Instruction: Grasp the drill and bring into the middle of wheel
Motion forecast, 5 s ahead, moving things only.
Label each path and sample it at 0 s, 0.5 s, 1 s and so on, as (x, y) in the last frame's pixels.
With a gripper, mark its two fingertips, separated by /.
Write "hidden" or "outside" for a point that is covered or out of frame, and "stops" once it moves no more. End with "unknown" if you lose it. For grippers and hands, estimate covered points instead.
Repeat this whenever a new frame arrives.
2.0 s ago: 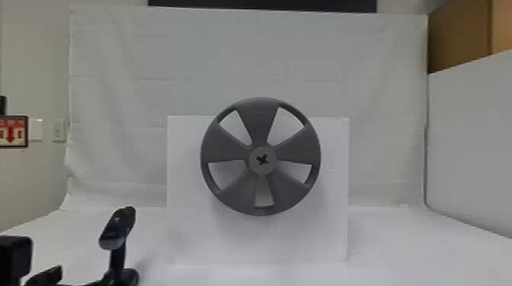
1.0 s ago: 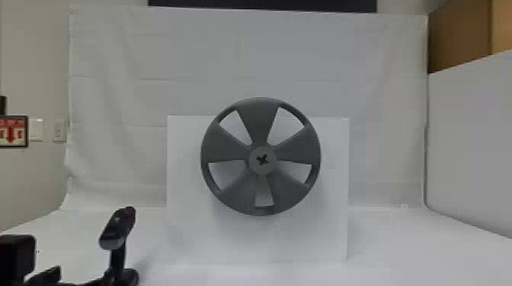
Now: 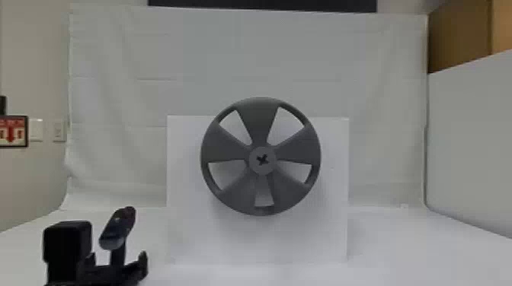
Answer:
dark blue cordless drill: (118, 245) (118, 245) (118, 245) (118, 245) (118, 245) (117, 245) (116, 245) (112, 240) (108, 232) (103, 223) (108, 204)
robot's left gripper: (100, 256)/(145, 255) (99, 257)/(145, 256) (97, 261)/(142, 259) (94, 266)/(138, 263) (91, 264)/(134, 260) (100, 258)/(135, 255) (110, 257)/(128, 256) (112, 259)/(124, 258) (109, 255)/(122, 254) (94, 235)/(107, 234) (105, 211)/(120, 211)

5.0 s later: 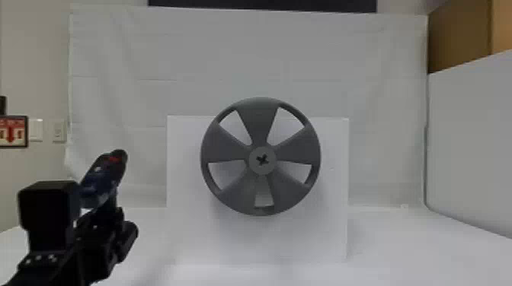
dark blue cordless drill: (108, 204) (127, 212) (167, 220) (192, 218) (217, 216) (242, 213) (247, 211) (243, 210) stops
robot's left gripper: (105, 211)/(120, 211) (125, 219)/(140, 219) (168, 226)/(183, 227) (198, 219)/(212, 220) (229, 220)/(243, 223) (240, 218)/(253, 220) (244, 215)/(257, 217) (241, 214)/(253, 216) stops

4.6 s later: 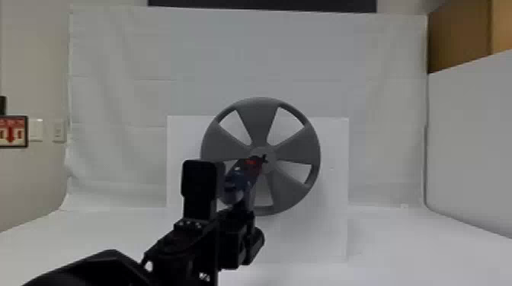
dark blue cordless drill: (242, 209) (241, 209) (241, 210) (239, 210) (222, 213) (201, 232) (192, 245) (184, 256) stops
robot's left gripper: (238, 213)/(250, 215) (238, 213)/(251, 215) (239, 213)/(251, 215) (238, 214)/(251, 216) (220, 217)/(233, 218) (197, 236)/(211, 236) (189, 254)/(203, 254) (182, 270)/(195, 270) (180, 274)/(193, 274) (171, 279)/(200, 277) (157, 283)/(211, 279)

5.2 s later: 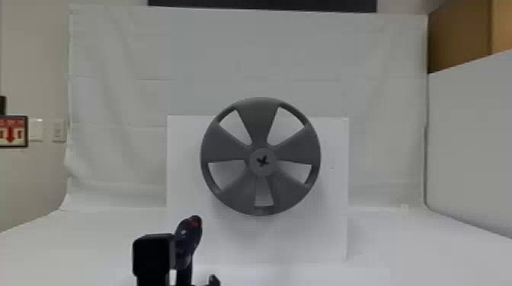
robot's left gripper: (158, 283)/(213, 280) (169, 269)/(221, 274) (158, 267)/(206, 282) (132, 275)/outside (76, 282)/outside (53, 272)/(104, 279) (58, 249)/(115, 252) (59, 248)/(117, 251) (46, 253)/(106, 256) stops

